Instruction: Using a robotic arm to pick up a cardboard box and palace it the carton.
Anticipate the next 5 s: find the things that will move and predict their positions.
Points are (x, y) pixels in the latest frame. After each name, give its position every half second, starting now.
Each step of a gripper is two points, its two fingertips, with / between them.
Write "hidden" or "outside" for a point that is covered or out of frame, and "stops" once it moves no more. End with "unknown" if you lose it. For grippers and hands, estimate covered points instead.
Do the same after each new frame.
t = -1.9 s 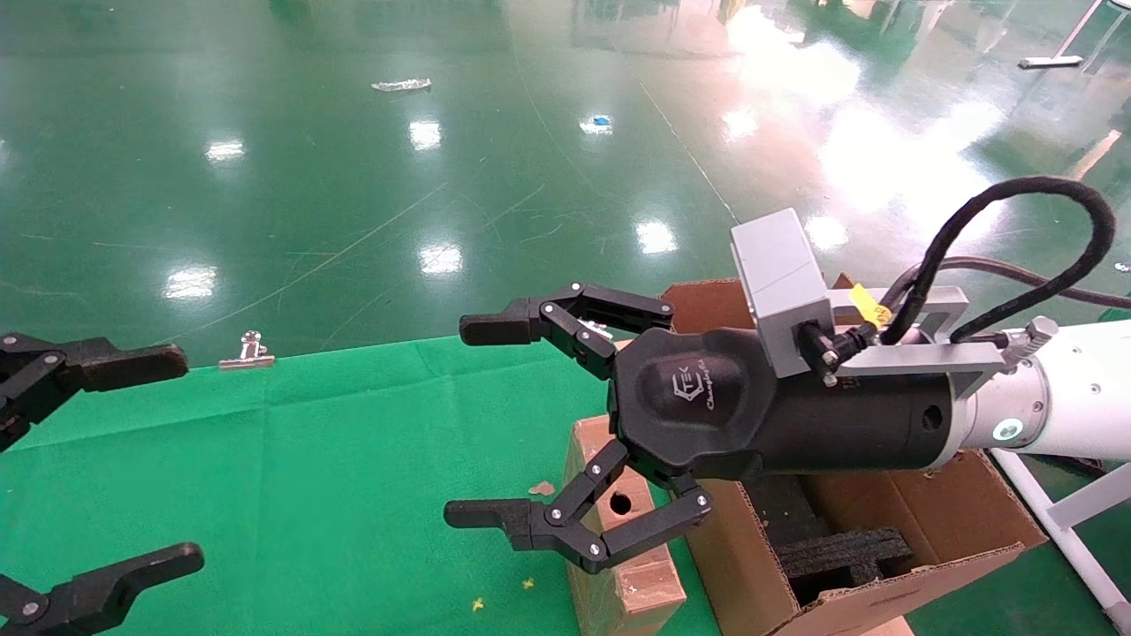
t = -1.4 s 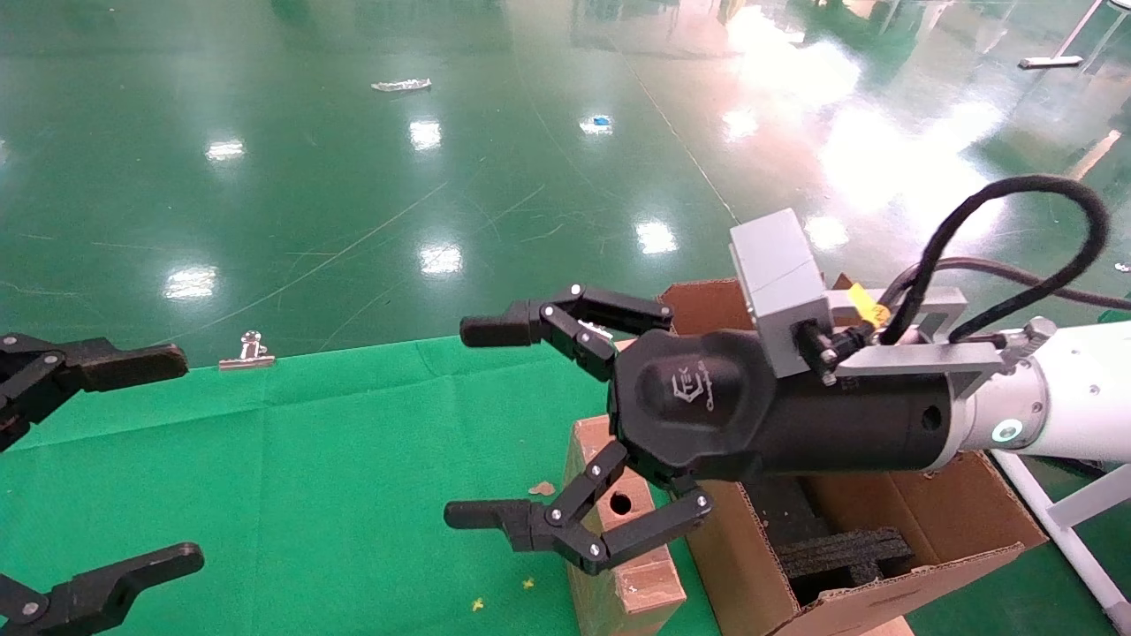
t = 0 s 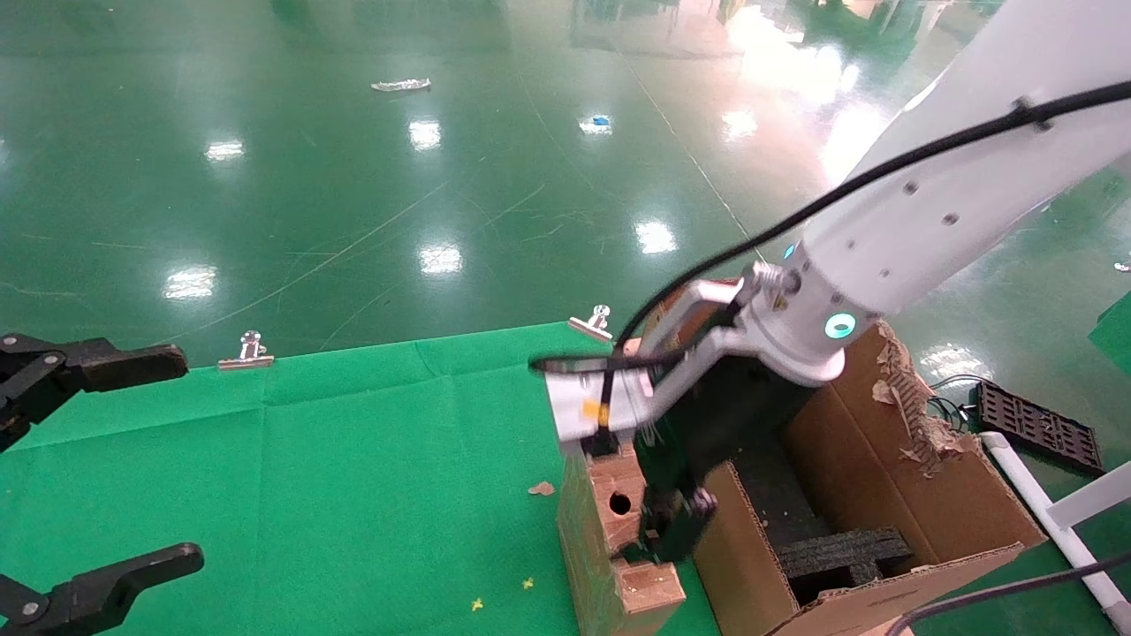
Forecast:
small brown cardboard box: (619, 530) (619, 530) (619, 530) (619, 530) (621, 529) (639, 469) (677, 320) (715, 171) (779, 200) (861, 349) (883, 420)
robot's left gripper: outside/(40, 447) outside/(40, 447) outside/(40, 447) outside/(40, 447) outside/(40, 447) outside/(46, 450) (78, 601)/(70, 467) (96, 552)/(92, 498) (98, 530)/(98, 518) (98, 530)/(97, 517) (96, 553)/(92, 498)
robot's right gripper: (607, 549)/(585, 459) (648, 570)/(622, 481) (620, 507)/(640, 431) (595, 528)/(646, 477) (592, 554)/(642, 503) (607, 563)/(652, 518) (614, 539)/(641, 512) (632, 271)/(643, 261) (841, 250)/(853, 243) (890, 375)/(902, 372) (891, 417)/(903, 415)

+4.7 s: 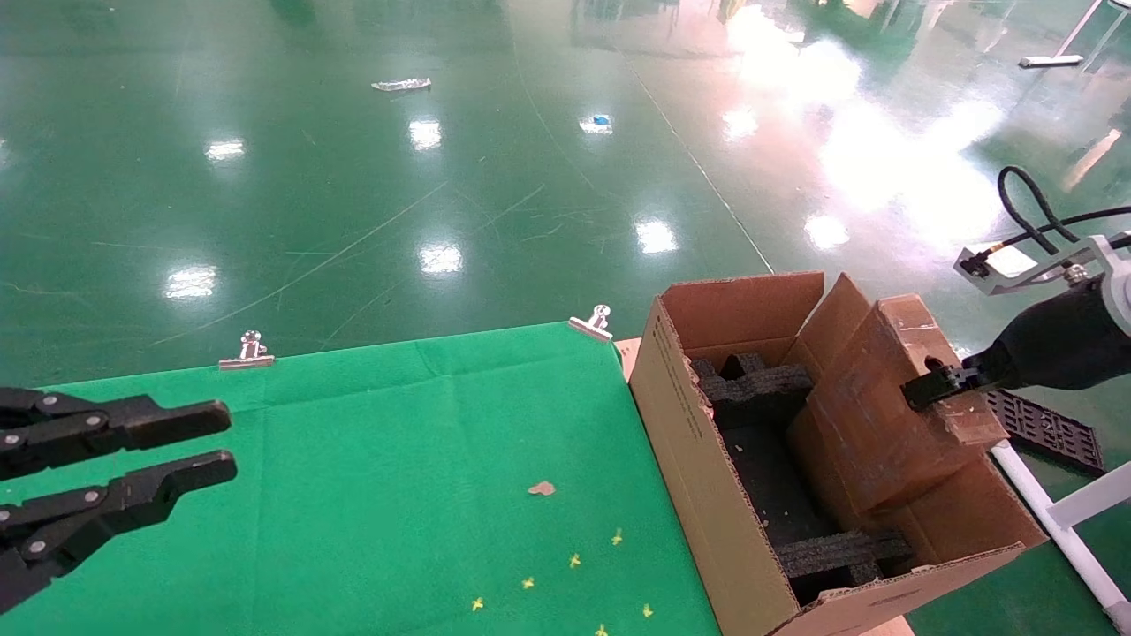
small brown cardboard box: (894, 408) (876, 428) (857, 449) (848, 462) (844, 465) (815, 473) stops
robot's left gripper: (98, 536)/(96, 512) (91, 572)/(85, 485) (65, 623)/(57, 457) outside/(41, 447) stops
robot's right gripper: (897, 397)/(909, 394) (877, 431)/(888, 428) (848, 465)/(859, 462) (854, 480)/(867, 476) (847, 477)/(875, 468) (829, 427)/(873, 413) (818, 248)/(870, 228) (794, 178)/(846, 150) (665, 235)/(704, 196) (563, 309)/(591, 250) (496, 400)/(514, 307)

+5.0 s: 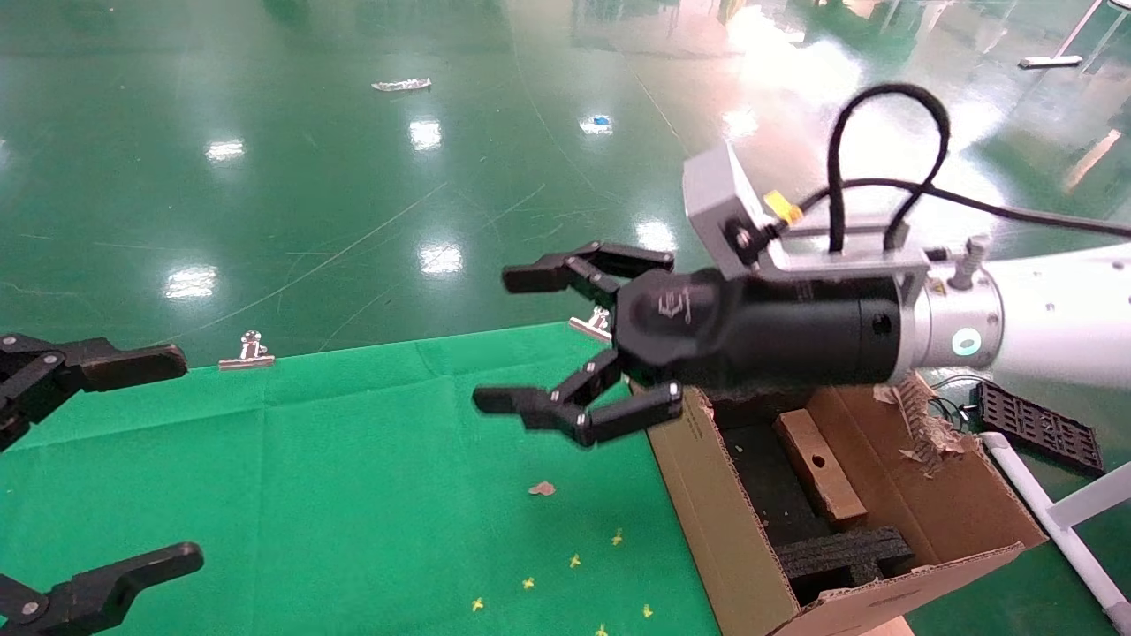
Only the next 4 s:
robot's right gripper: (496, 400)/(514, 307) (472, 512)/(477, 370) (471, 526)/(475, 377) (471, 518)/(476, 373) stops

